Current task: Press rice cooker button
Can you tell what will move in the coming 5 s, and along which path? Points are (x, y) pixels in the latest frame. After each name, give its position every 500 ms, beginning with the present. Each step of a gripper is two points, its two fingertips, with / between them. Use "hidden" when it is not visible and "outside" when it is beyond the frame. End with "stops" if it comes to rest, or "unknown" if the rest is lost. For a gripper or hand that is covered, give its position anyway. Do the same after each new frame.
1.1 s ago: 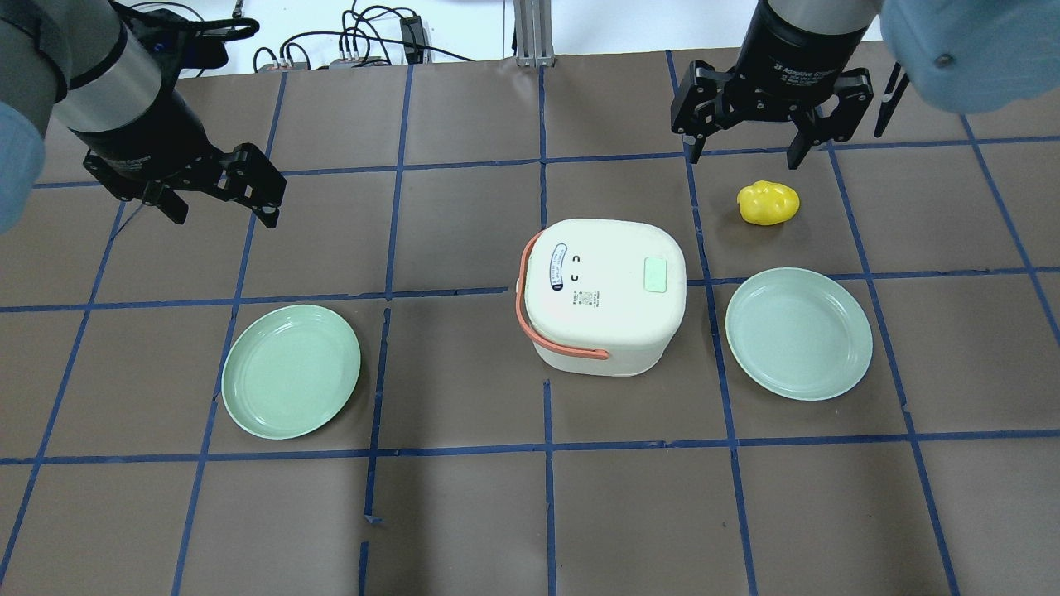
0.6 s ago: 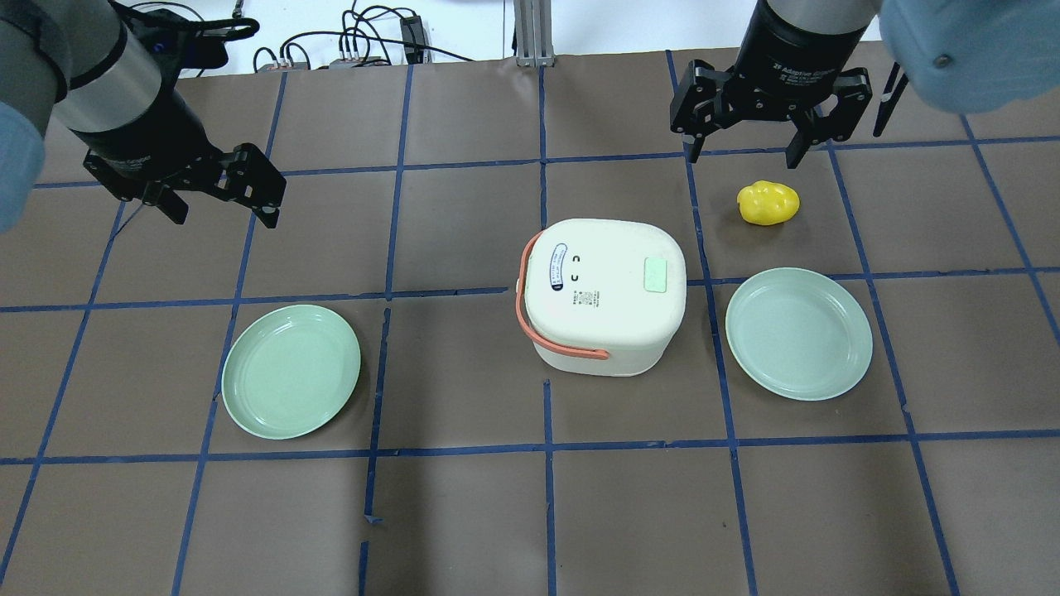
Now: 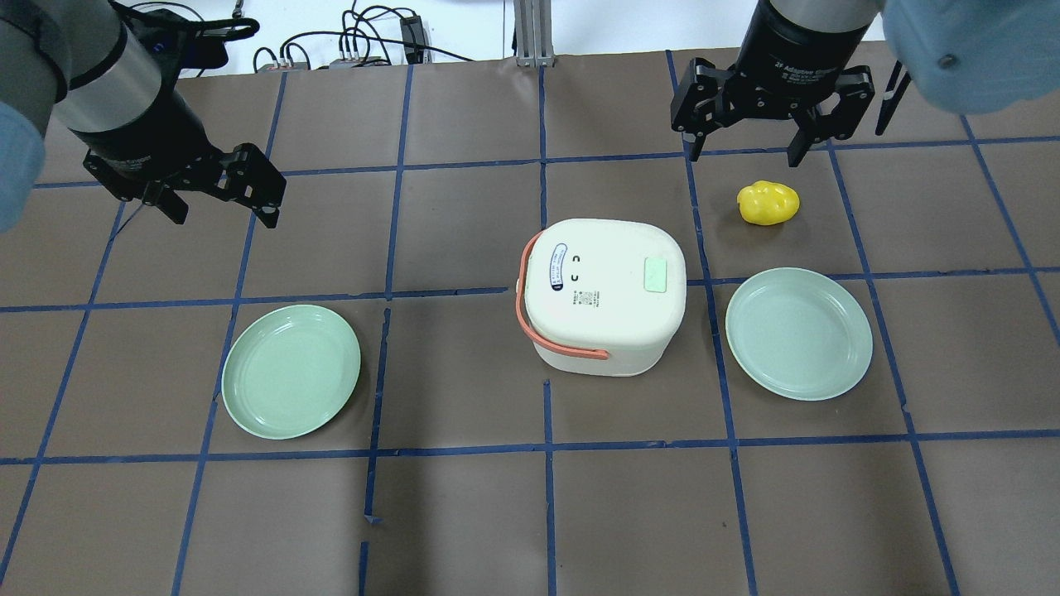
robot's right gripper: (695, 155)/(786, 161) (695, 151)/(787, 157) (692, 154)/(784, 160) (676, 190)/(763, 198) (664, 228)/(727, 235) (675, 247)/(678, 247) (664, 252)/(665, 252) (662, 260)/(662, 260) (662, 274)/(663, 274) (661, 276)/(661, 276) (654, 249)/(664, 250)

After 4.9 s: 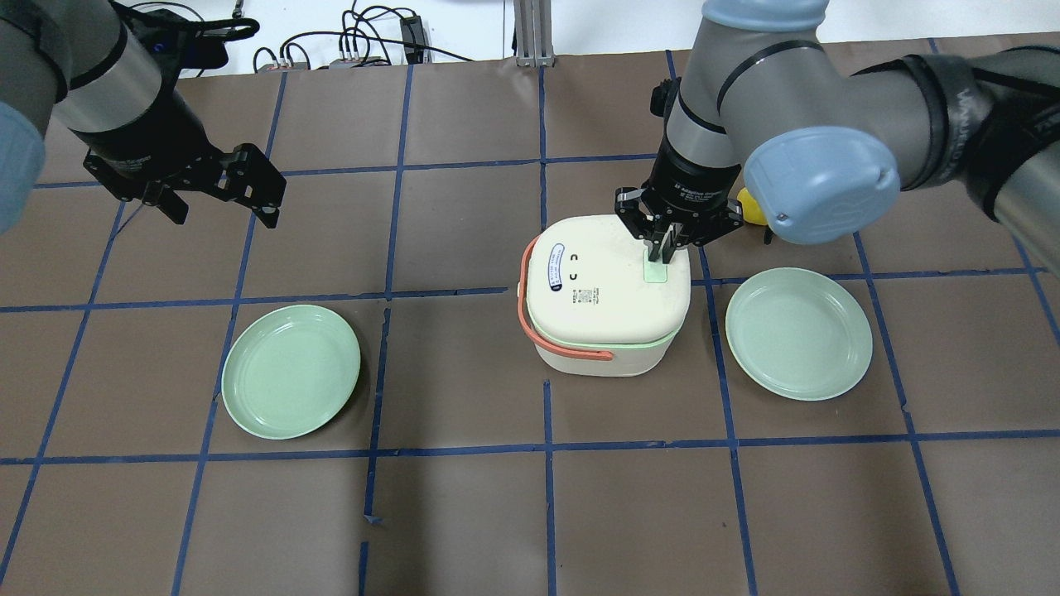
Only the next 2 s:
white rice cooker lid: (608, 280) (571, 251) (538, 237) stops
robot's right gripper: (657, 258)/(662, 259) (649, 176)/(701, 183) (684, 138)/(772, 142) (691, 151)/(779, 153) (688, 157)/(776, 158)

